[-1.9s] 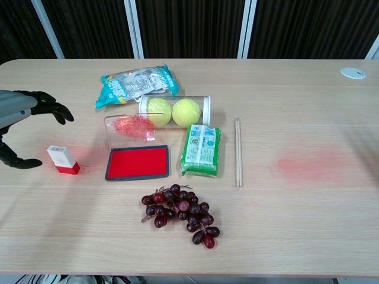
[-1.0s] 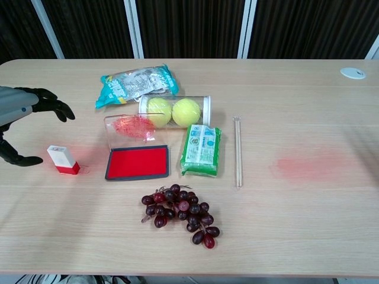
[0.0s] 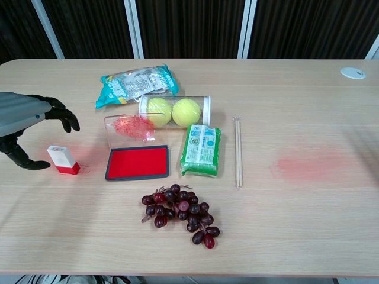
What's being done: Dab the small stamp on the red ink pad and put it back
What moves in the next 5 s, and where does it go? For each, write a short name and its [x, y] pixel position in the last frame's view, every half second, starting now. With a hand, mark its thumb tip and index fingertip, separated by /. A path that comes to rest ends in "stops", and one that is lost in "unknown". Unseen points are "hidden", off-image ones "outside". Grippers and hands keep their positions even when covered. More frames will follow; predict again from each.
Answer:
small white and red stamp: [64, 160] [64, 160] [64, 160] [64, 160] [63, 160] [63, 160] [67, 156] [86, 147] [107, 142] [123, 149] [123, 153]
five-fingered robot hand: [49, 164]/[78, 130] [58, 167]/[81, 141] [60, 169]/[77, 150] [61, 165]/[74, 152] [60, 164]/[70, 153] [58, 164]/[67, 153] [62, 157]/[70, 147] [81, 148]/[89, 138] [103, 143]/[111, 133] [120, 151]/[129, 140] [121, 155]/[130, 145]

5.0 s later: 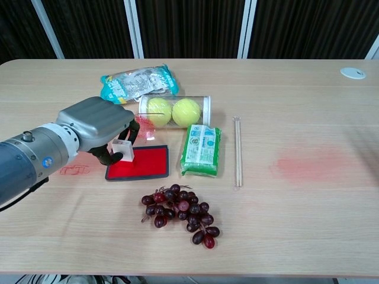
small white and red stamp: [123, 153] [122, 147] [113, 152] [85, 144] [71, 148] [67, 155] [65, 158] [64, 159] stops
five-fingered robot hand: [121, 155]/[130, 145] [120, 150]/[129, 140] [110, 154]/[119, 144] [81, 145]/[89, 135] [67, 150]/[75, 140] [64, 156]/[72, 147] [62, 158]/[70, 149] [61, 159]/[69, 150] stops

